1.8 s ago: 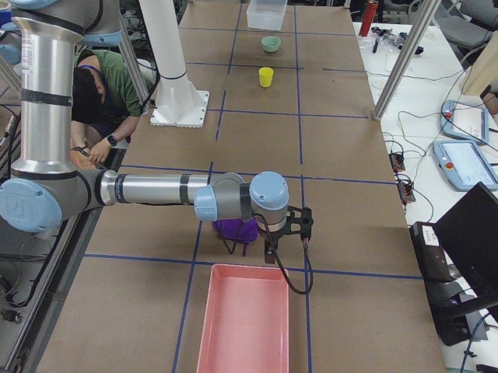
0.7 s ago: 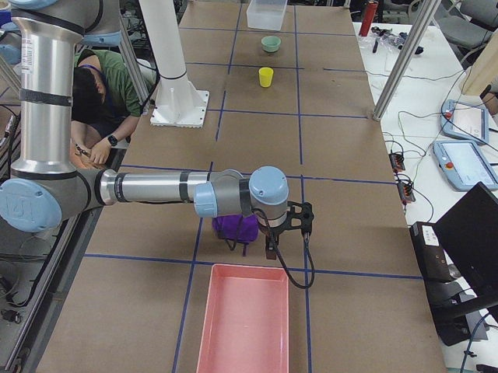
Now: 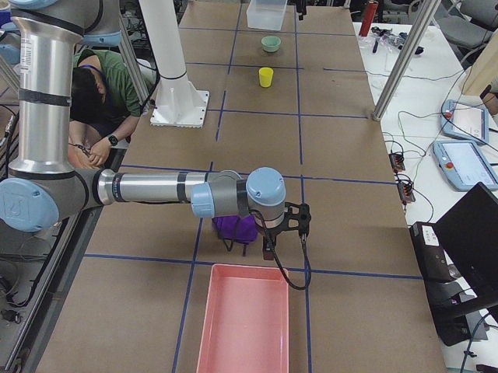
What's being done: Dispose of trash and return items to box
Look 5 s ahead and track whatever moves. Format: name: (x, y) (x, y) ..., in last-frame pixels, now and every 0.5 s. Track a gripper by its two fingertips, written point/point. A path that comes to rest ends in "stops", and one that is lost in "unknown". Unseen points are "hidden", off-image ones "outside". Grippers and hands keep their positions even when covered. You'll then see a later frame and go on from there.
yellow cup: (266, 77) (266, 77) (266, 77) (266, 77) (266, 77) (266, 76) (272, 63) (283, 38) (293, 14) hidden hidden
robot's left gripper: (303, 20)/(300, 25) (287, 46)/(286, 51) (274, 61)/(273, 67) (268, 66)/(267, 73) (267, 70)/(266, 76) (267, 74)/(266, 75) (267, 68)/(267, 69) (284, 38)/(284, 38) (295, 9)/(295, 10) outside outside
robot's right gripper: (273, 227)/(271, 254) (273, 227)/(271, 254) (272, 226)/(270, 253) (271, 225)/(269, 253) (271, 225)/(269, 252) (271, 225)/(269, 252) (271, 225)/(269, 252) (273, 219)/(271, 247) (273, 210)/(271, 237) (274, 199)/(272, 225) (274, 190)/(271, 214)

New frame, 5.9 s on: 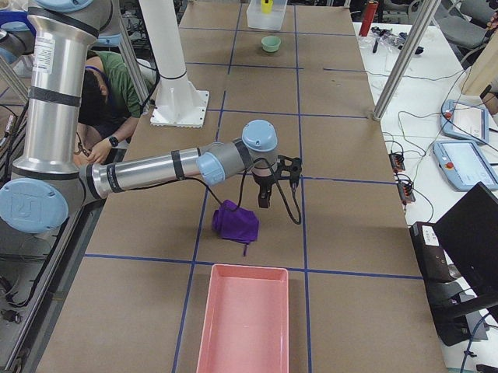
yellow cup: (266, 5) (265, 14) stops
purple cloth: (236, 223) (236, 223) (236, 223) (236, 223) (236, 223) (236, 223) (236, 223) (236, 224) (236, 225) (242, 221) (253, 210)
robot's left gripper: (266, 7)/(266, 7) (265, 13)/(265, 14) (265, 15)/(264, 16) (267, 10)/(265, 15) (268, 4)/(264, 10) outside/(273, 2) outside/(280, 4) (283, 6)/(280, 11) (285, 10)/(281, 16) (283, 14)/(280, 19) (280, 26)/(278, 31)
robot's right gripper: (271, 182)/(267, 205) (271, 182)/(267, 205) (271, 182)/(267, 205) (270, 181)/(266, 205) (268, 184)/(264, 206) (265, 188)/(262, 209) (249, 198)/(245, 218) (238, 204)/(233, 222) (232, 214)/(230, 226) (234, 212)/(234, 214) (244, 200)/(244, 202)

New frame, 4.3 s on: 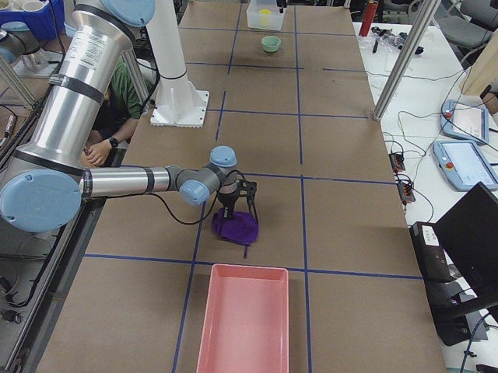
light green bowl: (271, 44) (271, 44) (271, 44) (271, 44) (269, 44) (266, 38) (263, 28) (265, 18) (271, 8) hidden hidden
purple cloth: (236, 226) (248, 215) (256, 204) (263, 192) (265, 195) (267, 218) (267, 254) (262, 291) (253, 328) (251, 336) (251, 336)
robot's left gripper: (284, 12)/(281, 17) (282, 18)/(279, 23) (277, 31)/(275, 37) (273, 39)/(270, 43) (270, 45)/(270, 46) (262, 39)/(262, 39) (261, 30)/(261, 30) (265, 24)/(265, 24) (271, 11)/(271, 11) outside outside
robot's right gripper: (232, 216)/(231, 221) (240, 206)/(240, 208) (246, 193)/(246, 195) (255, 183)/(254, 184) (258, 185)/(257, 187) (258, 200)/(259, 202) (259, 241)/(259, 244) (262, 300)/(262, 303) (253, 314)/(255, 325) (252, 292)/(257, 324) (251, 259)/(253, 290)

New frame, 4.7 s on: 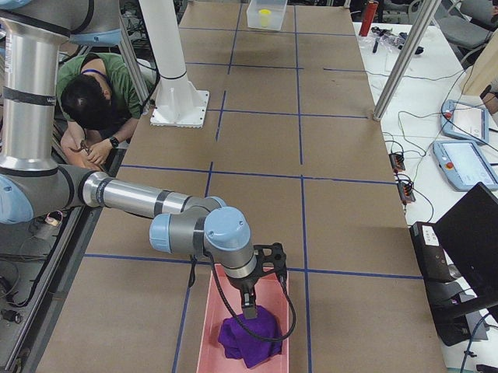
robot's right gripper: (251, 282)/(255, 314) (253, 251)/(254, 282) (260, 229)/(259, 258) (261, 219)/(260, 247) (257, 221)/(256, 249) (254, 224)/(253, 252) (256, 227)/(254, 255) (274, 222)/(272, 249) (284, 221)/(281, 249) stops

